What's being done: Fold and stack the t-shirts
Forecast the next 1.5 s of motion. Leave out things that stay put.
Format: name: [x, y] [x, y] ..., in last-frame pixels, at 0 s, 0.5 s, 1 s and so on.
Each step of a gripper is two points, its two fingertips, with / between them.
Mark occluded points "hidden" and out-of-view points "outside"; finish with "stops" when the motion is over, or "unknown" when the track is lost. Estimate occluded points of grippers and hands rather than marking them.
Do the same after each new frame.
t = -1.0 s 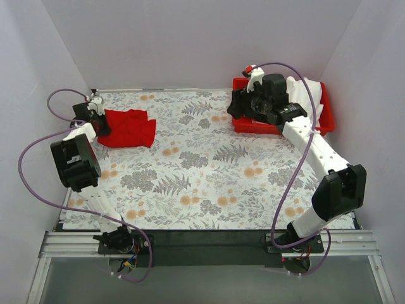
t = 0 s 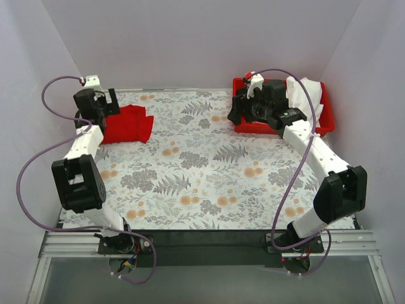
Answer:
robot's left gripper: [91, 110]/[114, 105] [130, 131]/[151, 126] [148, 129]/[170, 129] [146, 129]/[169, 128]
robot's right gripper: [228, 116]/[243, 110] [239, 130]/[255, 124] [245, 141]/[262, 137] [247, 141]/[264, 137]

